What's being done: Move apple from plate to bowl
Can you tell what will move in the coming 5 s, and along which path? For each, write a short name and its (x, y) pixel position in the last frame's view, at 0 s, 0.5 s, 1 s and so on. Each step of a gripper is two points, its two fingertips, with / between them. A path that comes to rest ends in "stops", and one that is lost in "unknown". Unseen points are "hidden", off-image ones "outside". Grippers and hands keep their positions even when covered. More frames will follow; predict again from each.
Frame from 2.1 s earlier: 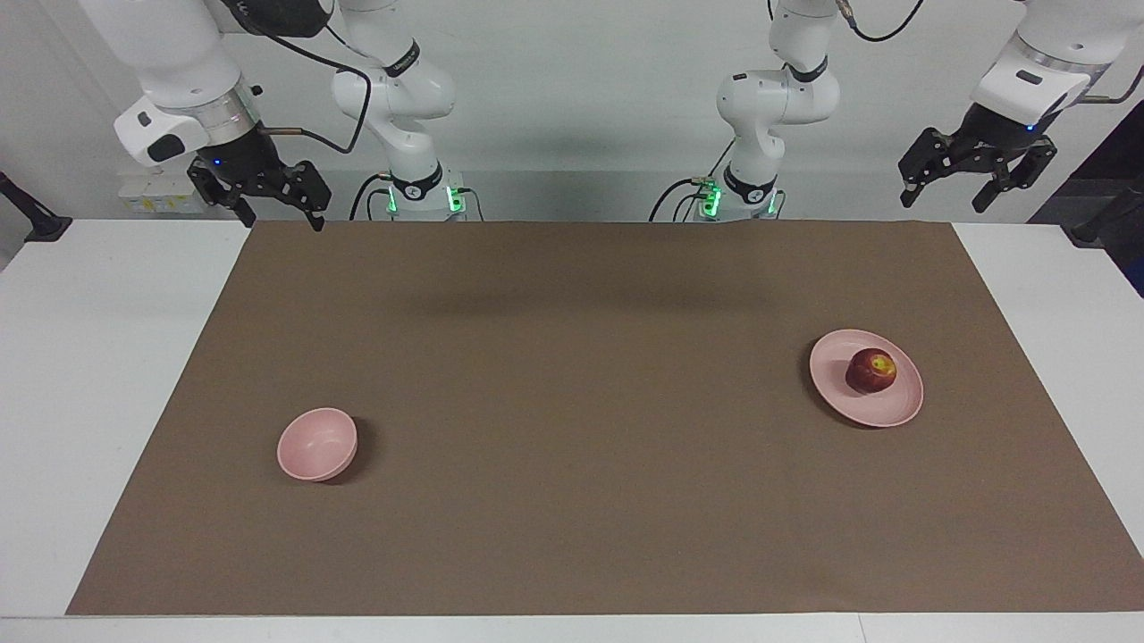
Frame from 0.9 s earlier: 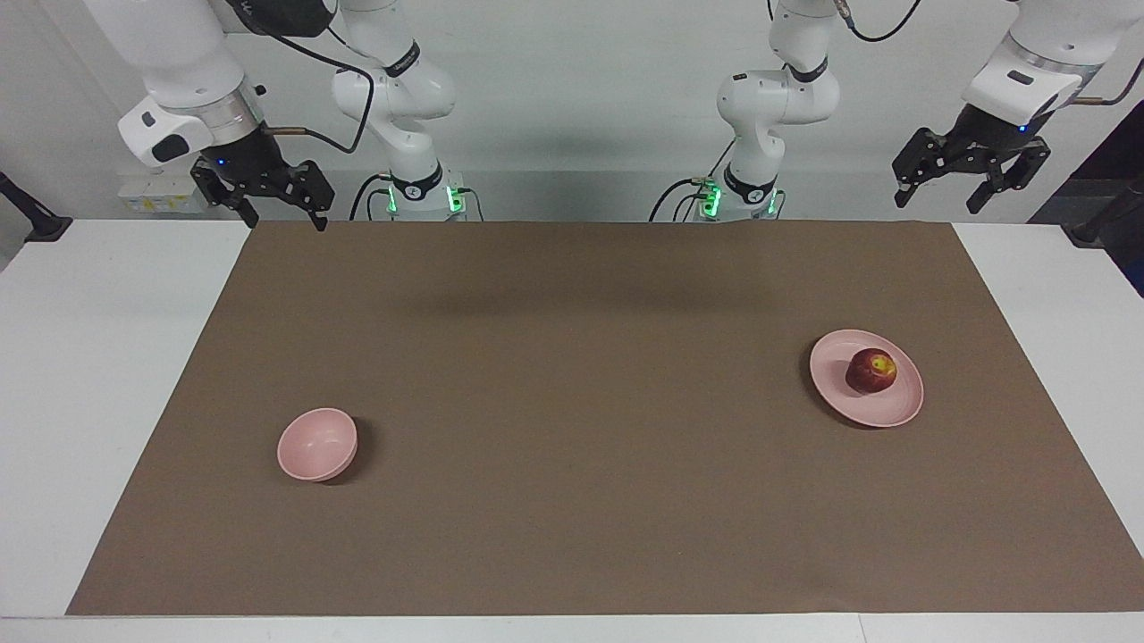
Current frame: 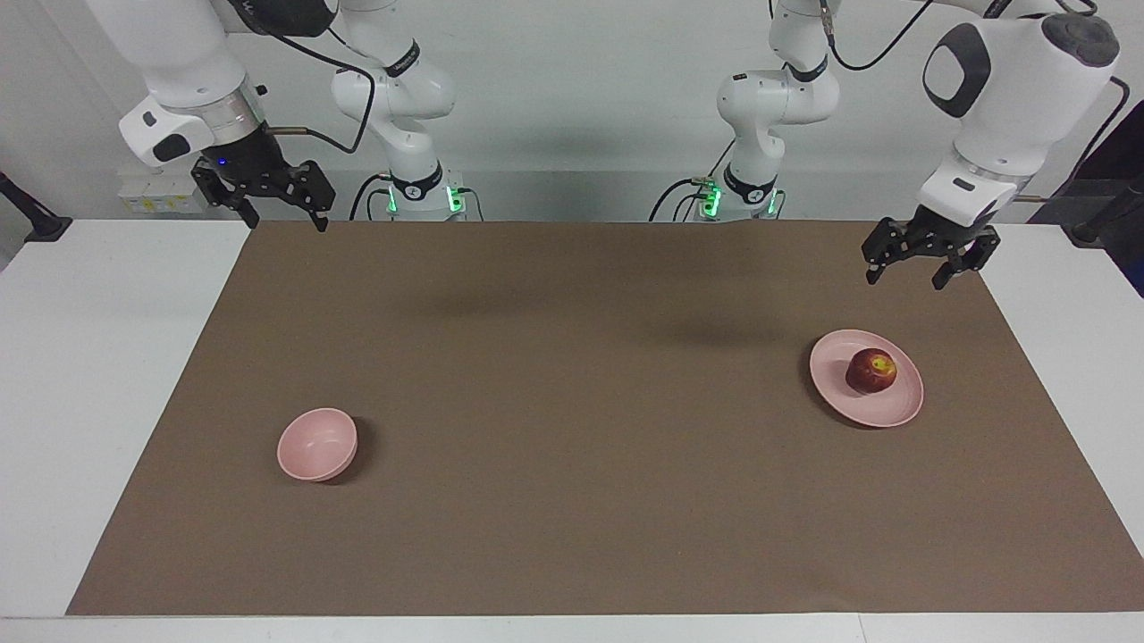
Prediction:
red apple: (870, 370) (870, 370) (871, 370) (873, 372) (874, 373) (875, 373) (853, 363) (773, 340) (678, 320) (610, 303) (593, 288)
robot's left gripper: (873, 281)/(935, 286) (877, 322)/(933, 328) (859, 352)/(910, 358) (856, 372)/(907, 377) (854, 375)/(904, 379) (853, 376)/(894, 380) (850, 366)/(893, 370) (757, 341)/(794, 350) (652, 308)/(683, 321) (595, 295)/(623, 308) (582, 284)/(606, 298)
robot's right gripper: (257, 223)/(321, 226) (278, 224)/(341, 224) (328, 226)/(386, 220) (392, 220)/(443, 216) (428, 210)/(468, 227) (485, 202)/(515, 229) (557, 211)/(582, 239) (561, 211)/(585, 238) (573, 231)/(595, 258) (539, 258)/(551, 291) (534, 257)/(540, 297)

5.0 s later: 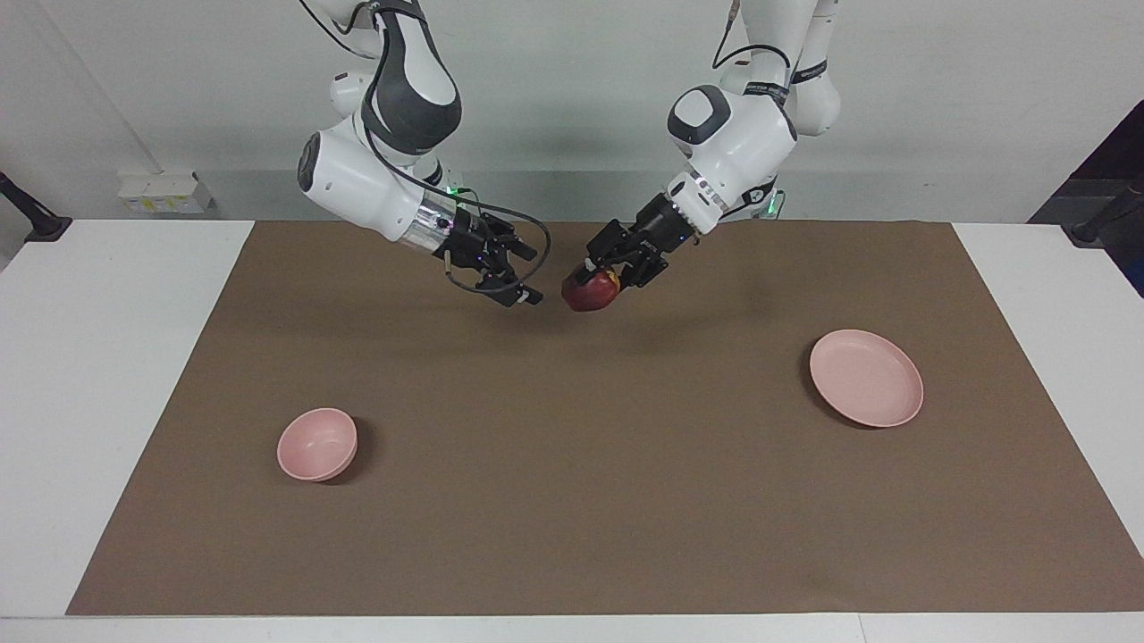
red apple: (592, 288) (578, 281) (576, 276) (576, 273) (576, 273) (576, 274) (530, 292) (464, 320) (393, 352) (322, 386) (308, 421)
robot's left gripper: (580, 283)/(605, 297) (564, 273)/(589, 289) (558, 268)/(583, 284) (558, 268)/(584, 283) (559, 268)/(584, 283) (559, 263)/(589, 282) (576, 273)/(605, 290) (638, 299)/(679, 312) (745, 323)/(796, 335) (852, 295)/(911, 304) (903, 228)/(968, 234)
robot's right gripper: (534, 257)/(540, 297) (551, 258)/(558, 297) (560, 255)/(568, 293) (564, 260)/(570, 291) (564, 260)/(570, 291) (565, 259)/(572, 290) (526, 278)/(531, 307) (447, 313)/(453, 340) (378, 345)/(399, 366) (303, 378)/(340, 390) (291, 418)/(330, 428)

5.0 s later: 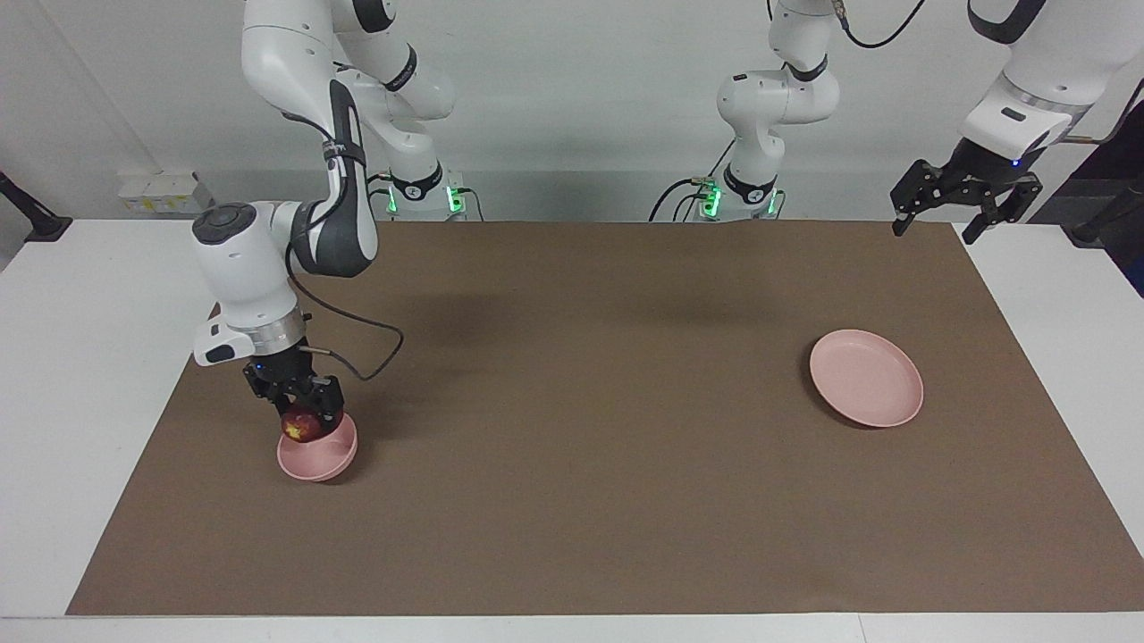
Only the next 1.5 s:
red apple: (307, 420) (314, 437) (323, 448) (324, 448)
robot's left gripper: (901, 232)/(966, 239) (900, 210)/(965, 218) stops
robot's right gripper: (290, 416)/(329, 427) (289, 428)/(332, 439) (280, 417)/(331, 429) (254, 353)/(313, 362)

